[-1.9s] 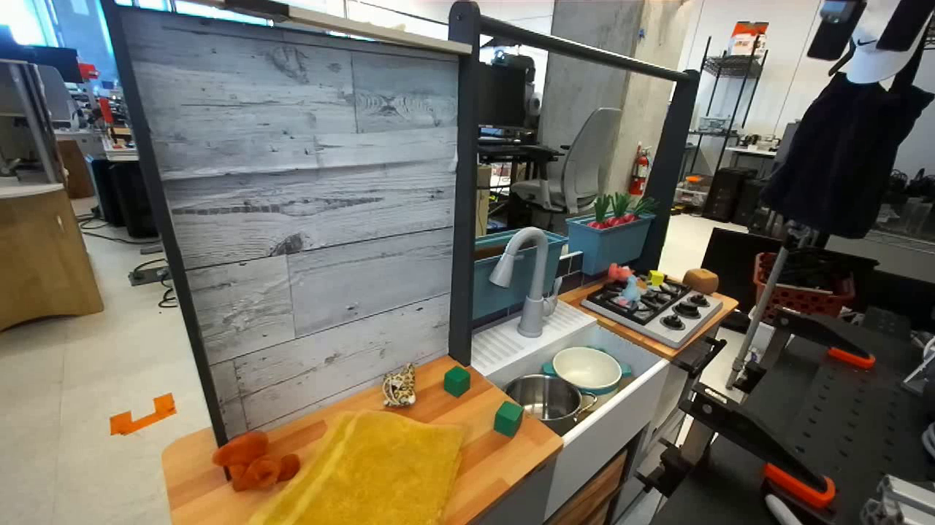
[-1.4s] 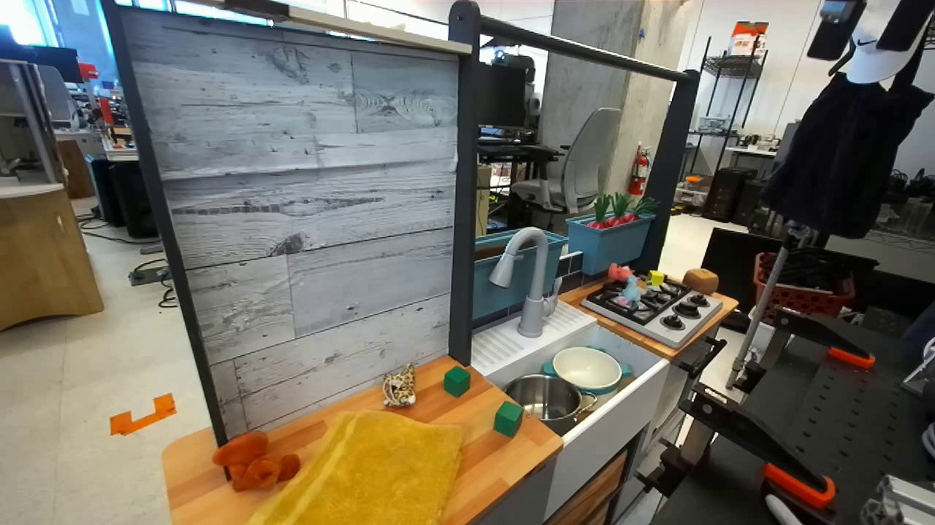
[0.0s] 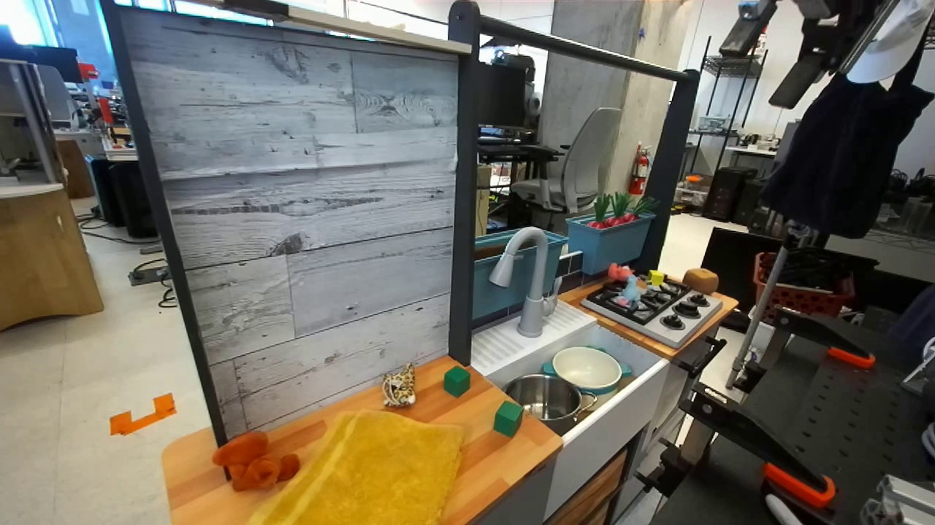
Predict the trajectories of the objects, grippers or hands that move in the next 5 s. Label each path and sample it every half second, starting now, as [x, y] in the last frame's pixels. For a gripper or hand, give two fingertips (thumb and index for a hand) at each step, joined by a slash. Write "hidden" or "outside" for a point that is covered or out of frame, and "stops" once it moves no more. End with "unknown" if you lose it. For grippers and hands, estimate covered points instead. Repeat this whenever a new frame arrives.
white VR controller: hidden hidden hidden hidden hidden hidden [870, 129] [923, 122] hidden hidden [844, 190]
human hand: outside outside outside outside outside outside outside [917, 118]/[912, 137] outside [919, 212]/[913, 231] [870, 173]/[868, 192]
gripper: [780, 104]/[734, 58] [851, 141]/[799, 97] [919, 191]/[901, 164] [918, 191]/[901, 166] [918, 191]/[901, 166] [918, 191]/[901, 166] [828, 190]/[794, 174] [770, 206]/[740, 197] [737, 231]/[711, 228] [671, 347]/[653, 377] [636, 374]/[617, 408]

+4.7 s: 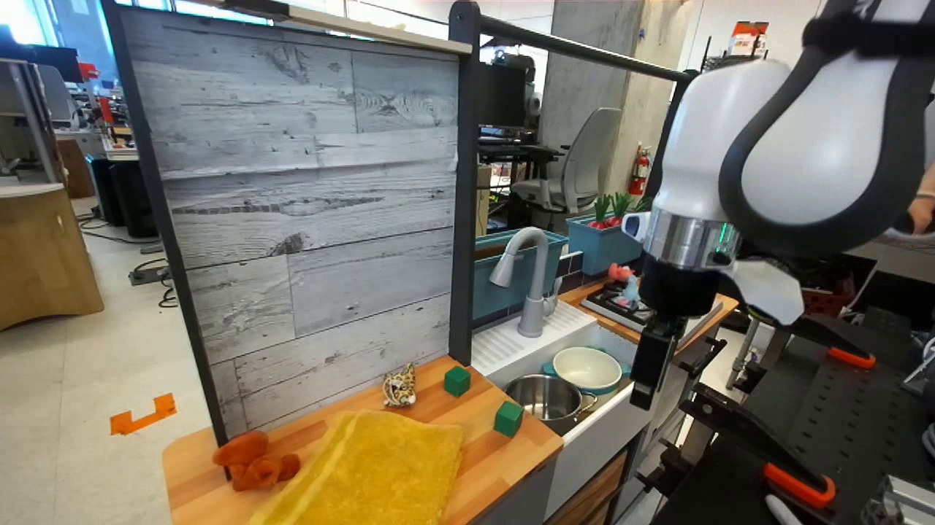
green cube: [507, 419] [507, 419] [507, 419] [507, 419] [508, 418] [514, 415] [519, 412] [538, 369] [544, 403] stops
white VR controller: hidden [844, 190] [848, 194] [853, 199] [859, 198] [869, 182] [880, 165] [887, 178] [902, 161] [874, 128] hidden
human hand: [916, 201]/[912, 223] [848, 159]/[846, 177] [852, 175]/[843, 191] [861, 195]/[844, 211] [870, 205]/[847, 220] [879, 188]/[855, 204] [889, 171]/[864, 187] [900, 186]/[877, 202] [909, 173]/[882, 186] [874, 139]/[852, 149] [926, 122]/[919, 131]
gripper: [657, 369]/[642, 404] [635, 374]/[616, 407] [635, 374]/[616, 407] [595, 375]/[566, 405] [538, 372]/[497, 403] [528, 415]/[494, 446] [527, 416]/[510, 432] [547, 371]/[531, 382] [562, 361]/[540, 375] [544, 358]/[510, 381] [514, 336]/[477, 358]

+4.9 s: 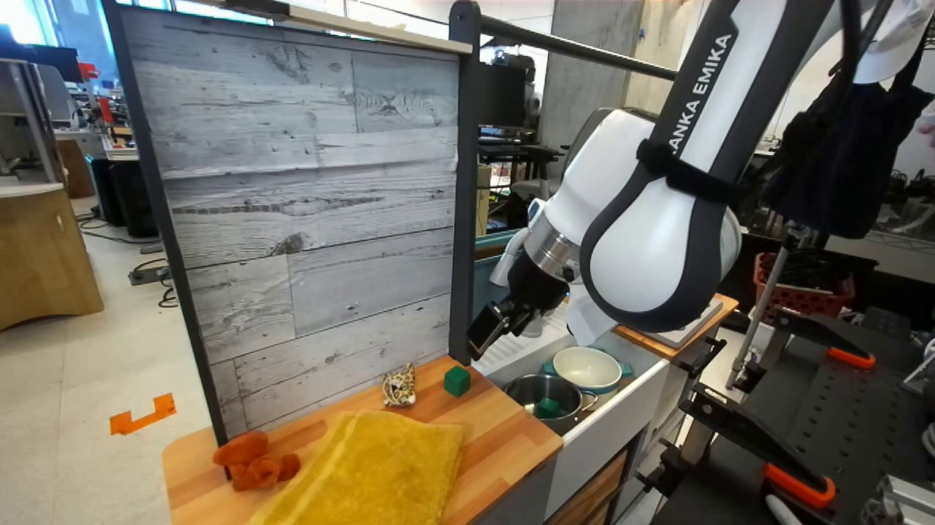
green cube: [456, 381] [456, 381] [456, 381] [456, 381] [456, 381] [478, 378] [551, 346] [581, 355] [573, 372] stops
human hand: [926, 122]/[919, 131] outside outside outside [928, 209]/[920, 216] outside outside outside outside outside outside
gripper: [511, 333]/[474, 355] [503, 337]/[466, 360] [473, 345]/[433, 368] [479, 348]/[439, 371] [468, 367]/[437, 384] [465, 376]/[450, 385] [564, 340]/[551, 348] [600, 324]/[582, 336] [563, 336]/[525, 358] [481, 336]/[430, 352] [465, 346]/[413, 363]

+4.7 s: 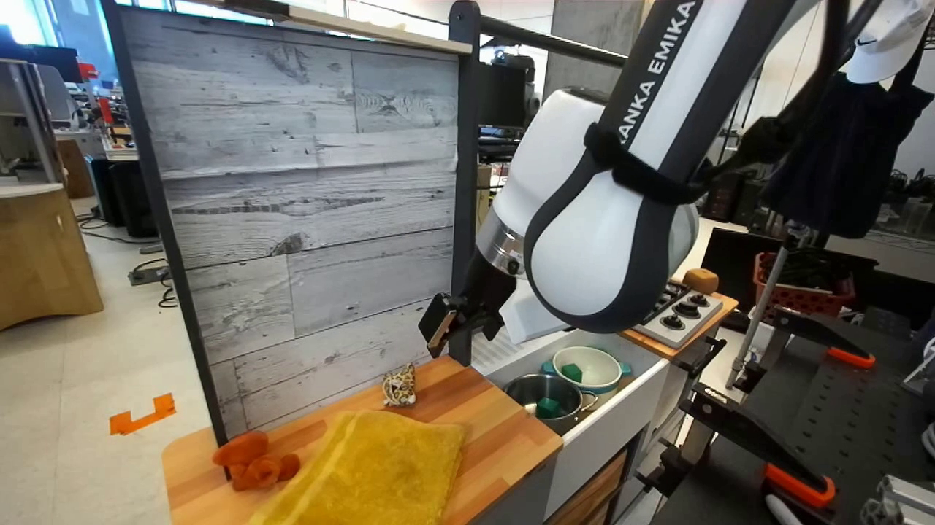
spotted leopard plush toy: [399, 386] hidden hidden hidden [416, 385] [503, 346] [532, 348] [535, 367] [535, 388] [535, 410] [535, 411]
gripper: [484, 336]/[435, 352] [440, 349]/[385, 365] [422, 364]/[365, 381] [412, 383]/[373, 394] [415, 391]/[402, 396] [508, 350]/[499, 355] [543, 347]/[532, 355] [532, 347]/[497, 374] [449, 355]/[390, 381] [392, 376]/[321, 399] [355, 392]/[275, 410]

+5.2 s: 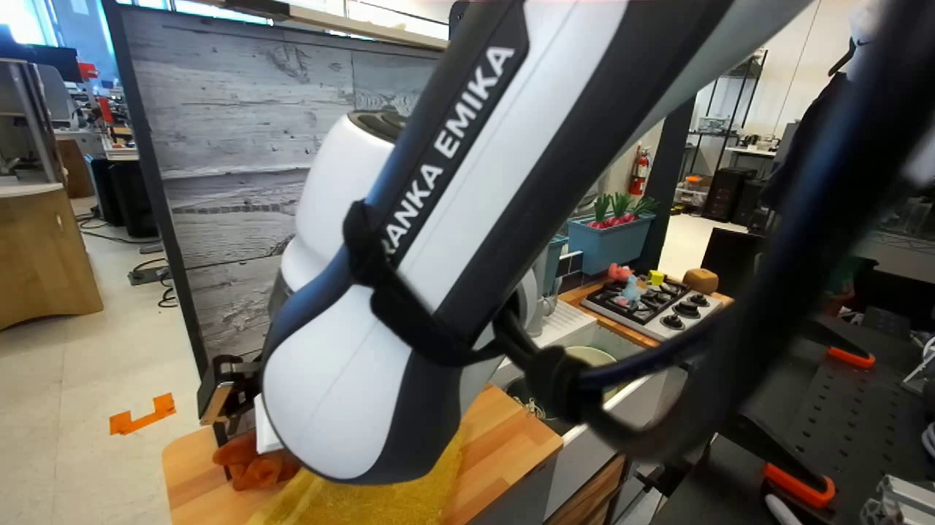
orange-brown teddy bear: [256, 462] [256, 462] [256, 462] [256, 462] [256, 462] [256, 462] hidden hidden [505, 344] [520, 371] [540, 393]
gripper: [323, 404]/[237, 423] [308, 423]/[264, 434] [294, 413]/[292, 413] [320, 420]/[273, 433] [310, 436]/[219, 461] [310, 452]/[263, 470] [290, 455]/[276, 460] [333, 399]/[323, 403] [478, 363]/[471, 367] [539, 343]/[525, 353] [535, 328]/[497, 360]

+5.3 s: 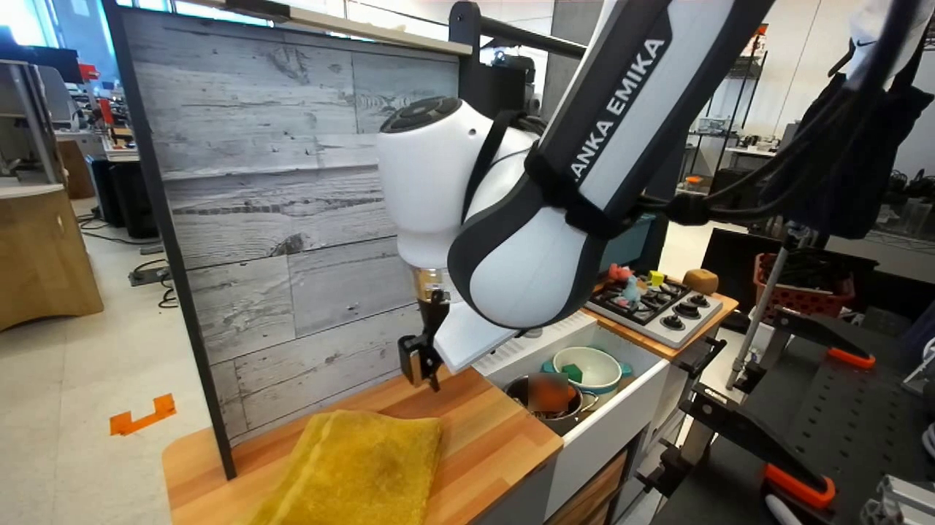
yellow towel: [355, 472] [355, 472] [355, 472] [351, 475] [326, 492] [294, 512] [392, 470] [404, 465] [414, 457] [425, 447] [365, 493]
gripper: [486, 349]/[436, 383] [414, 420]/[343, 457] [412, 438]/[342, 479] [396, 464]/[324, 511] [436, 420]/[378, 457] [356, 509]/outside [446, 440]/[384, 479] [466, 440]/[406, 473] [400, 520]/outside [499, 424]/[441, 449] [429, 476]/[357, 508]

